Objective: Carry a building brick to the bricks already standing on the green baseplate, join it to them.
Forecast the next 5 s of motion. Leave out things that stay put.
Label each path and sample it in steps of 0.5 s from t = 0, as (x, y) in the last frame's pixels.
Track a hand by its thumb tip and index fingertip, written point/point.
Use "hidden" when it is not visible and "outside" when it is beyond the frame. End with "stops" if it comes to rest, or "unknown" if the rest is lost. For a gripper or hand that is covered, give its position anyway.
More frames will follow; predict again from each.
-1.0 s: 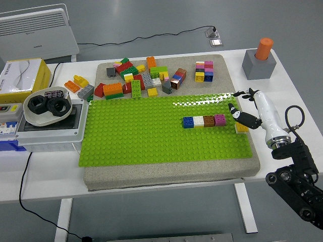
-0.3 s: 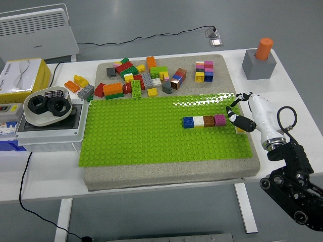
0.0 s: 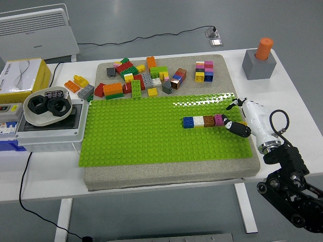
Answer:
white and black robot hand: (223, 115)/(227, 109) (214, 123)/(218, 116) (204, 129)/(217, 118) (204, 130)/(217, 119) (205, 128)/(217, 118) (205, 125)/(217, 115) (207, 127)/(218, 117) (206, 129)/(217, 119) (206, 130)/(217, 119) (205, 127)/(216, 117) (204, 120)/(215, 111)

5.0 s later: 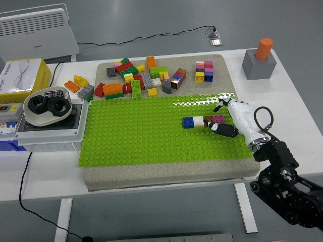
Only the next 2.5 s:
white and black robot hand: (204, 120)/(215, 111) (208, 121)/(217, 112) (220, 109)/(228, 99) (224, 105)/(229, 92) (224, 106)/(228, 92) (220, 106)/(227, 93)

